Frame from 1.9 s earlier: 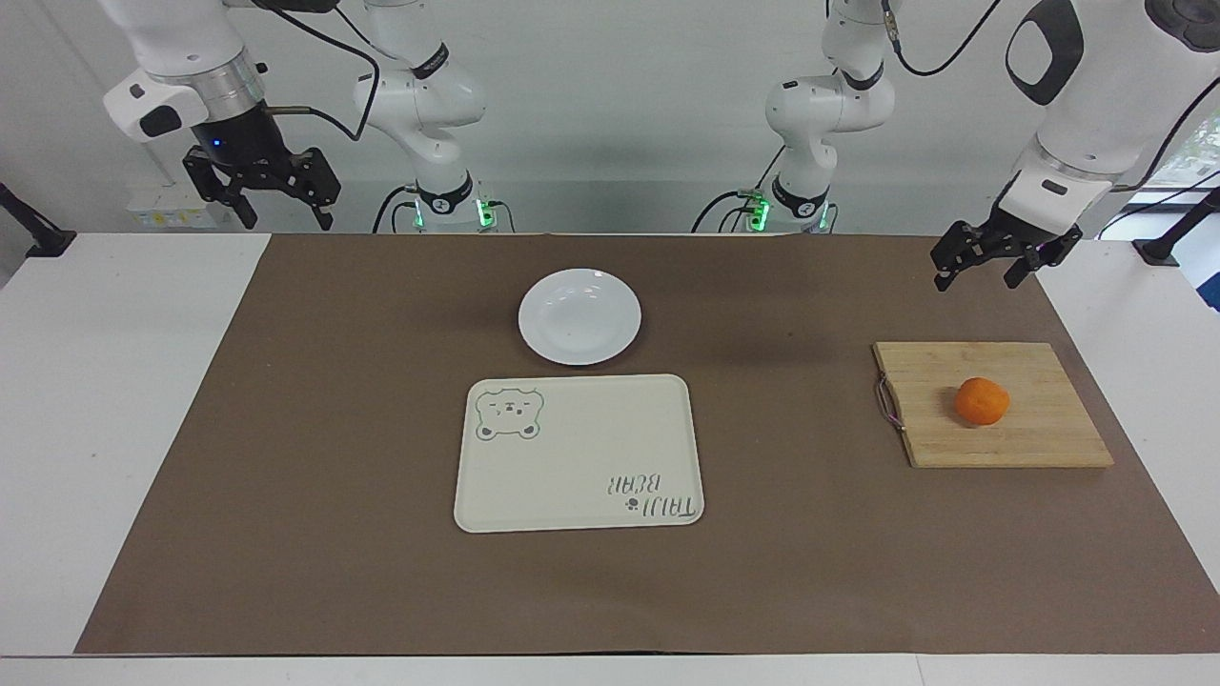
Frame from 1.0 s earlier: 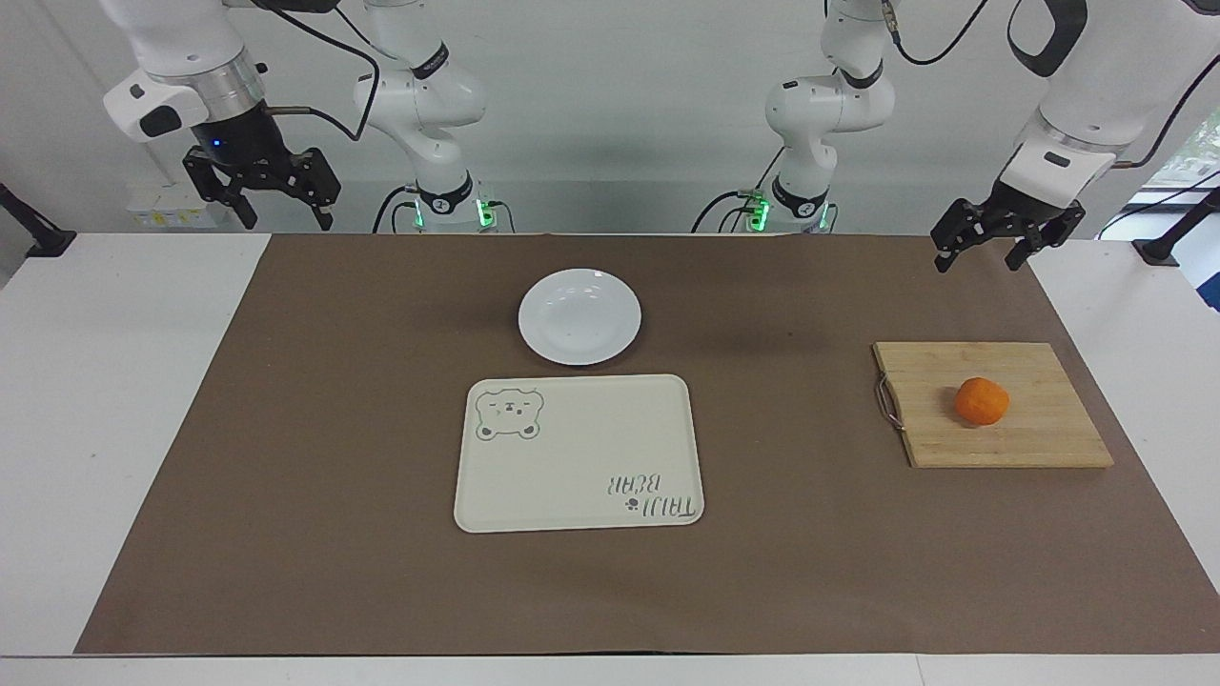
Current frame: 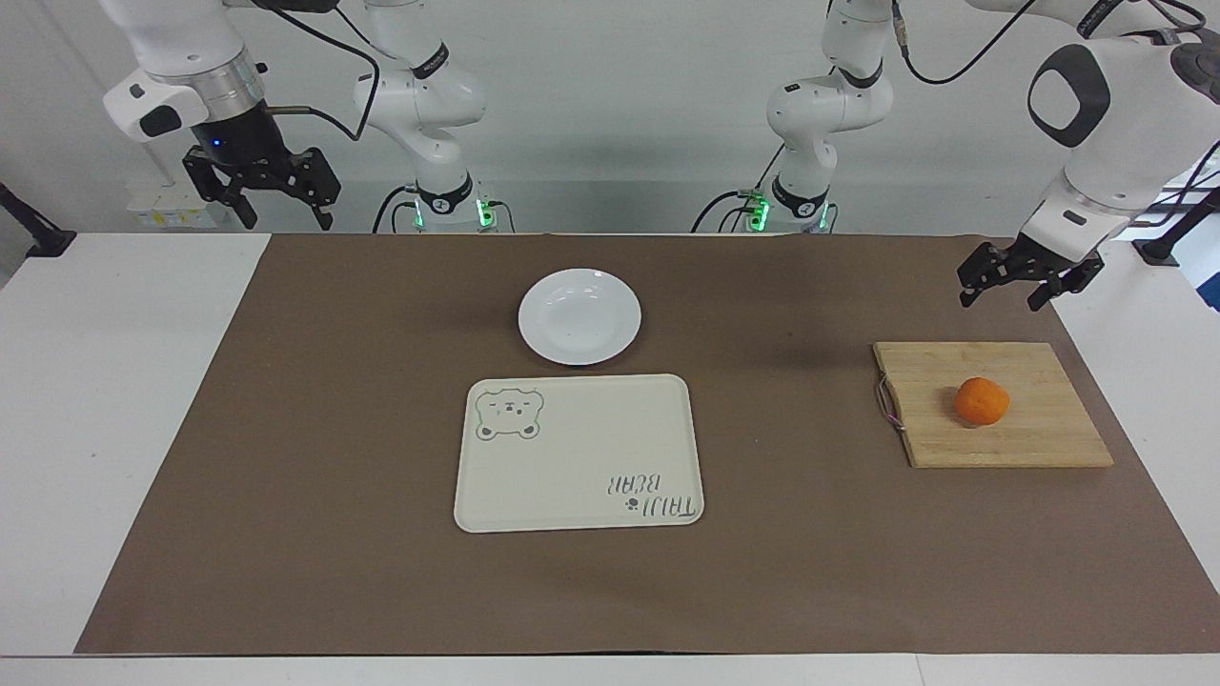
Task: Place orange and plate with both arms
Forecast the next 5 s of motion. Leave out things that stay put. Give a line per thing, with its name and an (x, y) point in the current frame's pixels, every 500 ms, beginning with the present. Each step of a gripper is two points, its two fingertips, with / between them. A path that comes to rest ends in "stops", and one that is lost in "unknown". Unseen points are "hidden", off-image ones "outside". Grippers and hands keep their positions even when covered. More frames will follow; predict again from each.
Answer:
orange: (982, 402) (982, 402) (982, 402) (982, 402) (982, 402) (982, 402) (988, 399) (1002, 369) (980, 329) (926, 318) (786, 310)
robot's left gripper: (977, 309)/(1041, 312) (994, 346)/(1054, 352) (977, 374)/(1035, 381) (965, 386)/(1020, 393) (958, 395)/(1011, 402) (960, 399)/(1006, 405) (969, 394)/(1016, 401) (978, 364)/(1028, 369) (946, 324)/(996, 321) (865, 316)/(916, 312) (753, 308)/(803, 308)

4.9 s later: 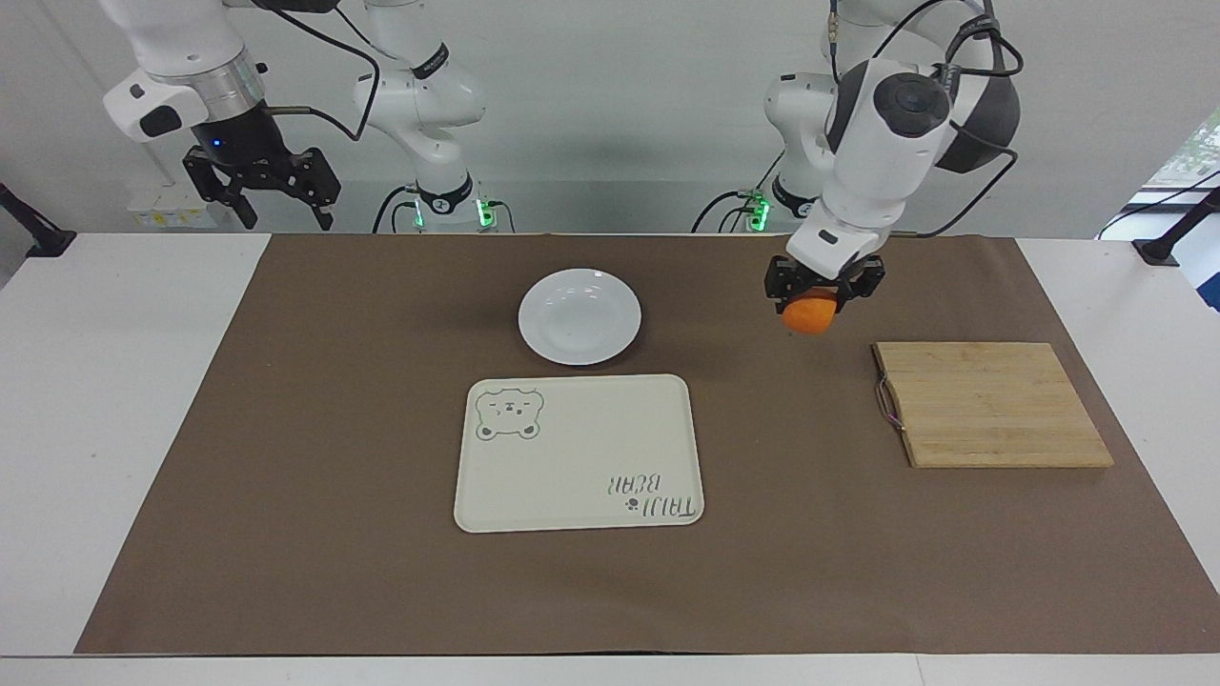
orange: (810, 311) (706, 307) (613, 303) (586, 294) (572, 297) stops
robot's left gripper: (780, 310)/(831, 309) (667, 311)/(712, 309) (587, 309)/(627, 303) (558, 299)/(596, 291) (550, 306)/(593, 296) (594, 336)/(640, 324) (688, 362)/(740, 352) (778, 366)/(836, 360) (875, 340)/(936, 337) (907, 272)/(971, 269) (910, 273)/(974, 269)
robot's right gripper: (254, 223)/(325, 225) (254, 223)/(325, 225) (254, 223)/(325, 225) (254, 223)/(325, 225) (254, 223)/(325, 225) (260, 219)/(330, 221) (272, 226)/(343, 226) (334, 262)/(391, 254) (418, 313)/(459, 294) (460, 319)/(491, 296) (485, 319)/(511, 294)

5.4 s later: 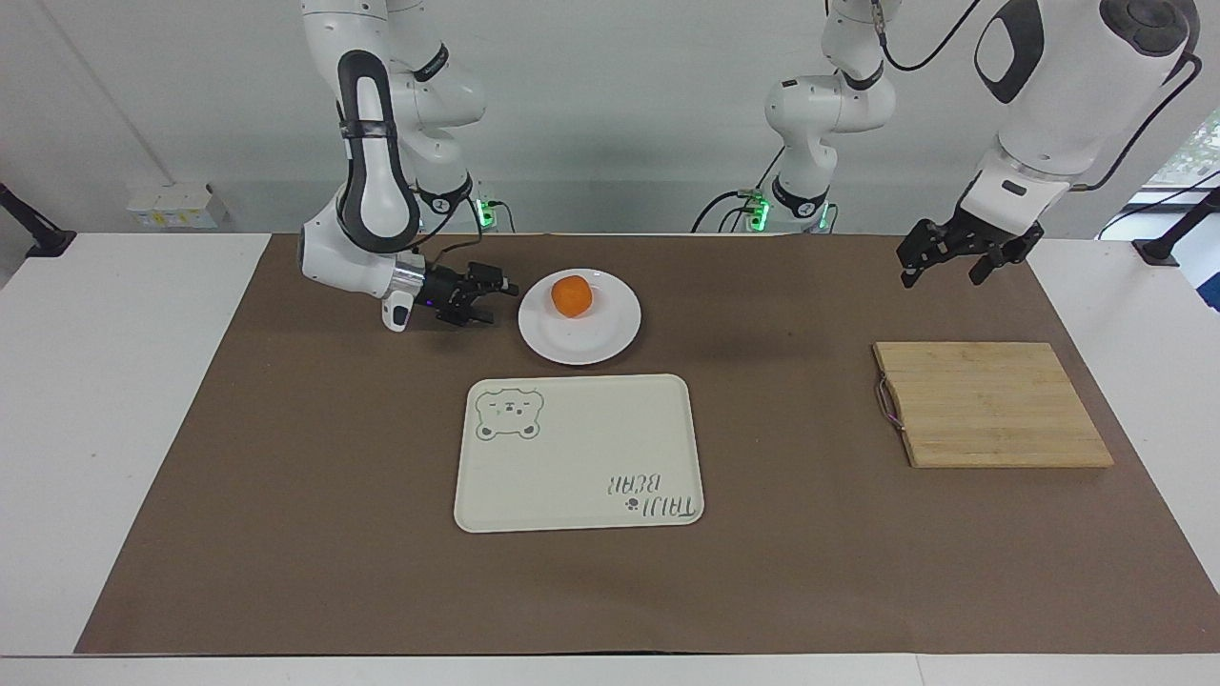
orange: (572, 295) (572, 295) (572, 295) (572, 295) (575, 294) (577, 294) (578, 299) (582, 308) (588, 355) (602, 398) (598, 402)
white plate: (579, 316) (579, 316) (579, 316) (579, 316) (582, 315) (583, 316) (583, 324) (586, 335) (592, 386) (602, 425) (599, 426)
robot's right gripper: (499, 316)/(521, 292) (511, 310)/(533, 287) (515, 309)/(536, 286) (526, 307)/(542, 291) (536, 301)/(537, 300) (534, 303)/(535, 302) (535, 304)/(536, 303) (533, 328)/(534, 328) (540, 389)/(541, 389) (550, 408)/(551, 407) (545, 394)/(546, 393)

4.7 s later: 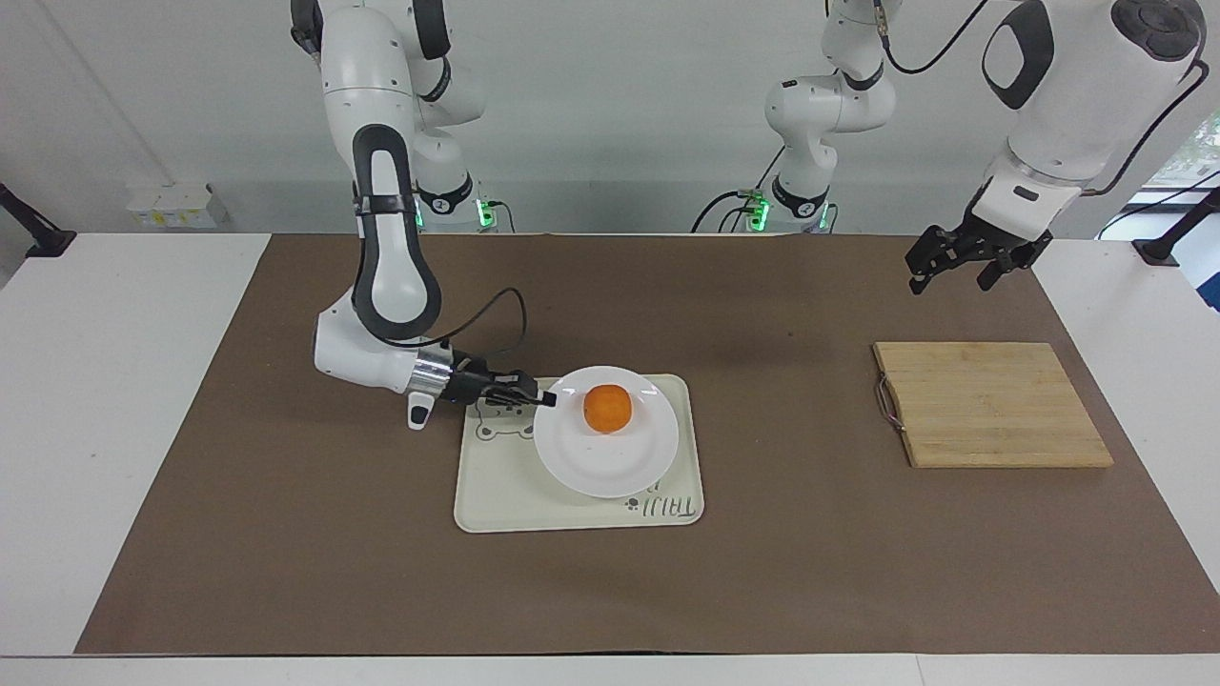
orange: (608, 408) (589, 396) (580, 398) (572, 399) stops
white plate: (606, 431) (593, 421) (584, 425) (577, 428) stops
robot's right gripper: (550, 398)/(551, 398) (539, 394)/(540, 394) (537, 396)/(538, 395) (522, 400)/(532, 395) (493, 401)/(523, 389) (433, 376)/(479, 369) (347, 337)/(403, 334) (281, 289)/(344, 289) (235, 229)/(307, 233) (241, 211)/(312, 214) (245, 211)/(317, 214)

